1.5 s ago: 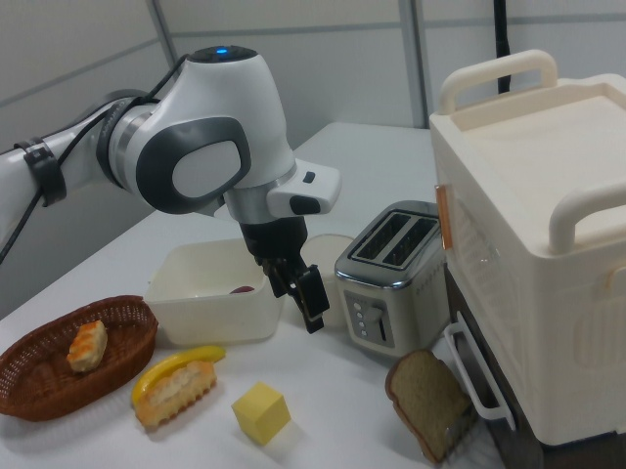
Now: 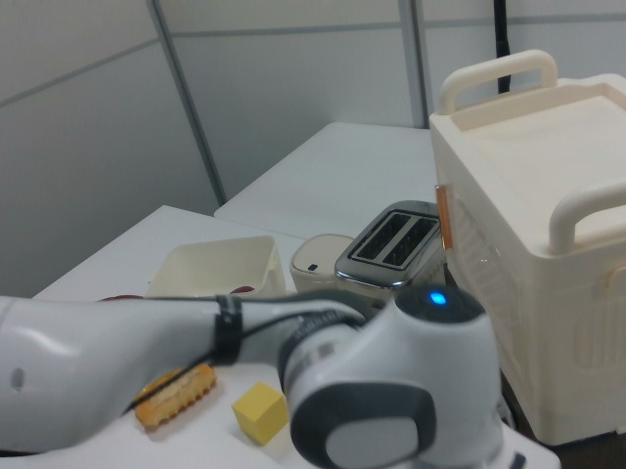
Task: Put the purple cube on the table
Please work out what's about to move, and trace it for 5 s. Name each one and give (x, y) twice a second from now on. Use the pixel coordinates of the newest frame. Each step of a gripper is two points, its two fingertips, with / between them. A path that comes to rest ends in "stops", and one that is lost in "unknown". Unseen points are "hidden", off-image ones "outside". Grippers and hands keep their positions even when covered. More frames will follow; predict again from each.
purple cube: hidden hidden hidden hidden hidden (255, 376) (246, 373) (294, 415) (360, 463) (404, 467) (404, 467)
gripper: outside outside outside outside outside/(350, 459) (282, 391)/(261, 379) (262, 383)/(241, 372) (273, 388)/(253, 377) (357, 441)/(318, 415) (320, 386)/(284, 365) (321, 336)/(287, 308)

